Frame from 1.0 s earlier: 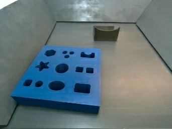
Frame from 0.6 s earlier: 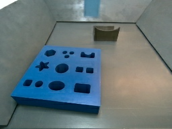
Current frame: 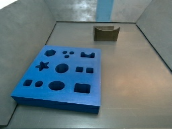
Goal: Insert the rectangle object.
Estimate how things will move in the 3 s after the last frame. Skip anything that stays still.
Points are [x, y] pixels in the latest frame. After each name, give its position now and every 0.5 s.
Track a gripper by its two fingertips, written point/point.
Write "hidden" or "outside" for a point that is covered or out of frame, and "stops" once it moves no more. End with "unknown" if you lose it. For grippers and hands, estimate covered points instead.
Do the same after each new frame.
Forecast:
light blue rectangular block: [105, 7] hidden [82, 13] [81, 43] [80, 68] [82, 75] [83, 75]
gripper: outside outside [94, 4]/[75, 2] [91, 42]/[72, 40] [90, 69]/[73, 68] [90, 76]/[74, 75] [93, 76]/[76, 75]

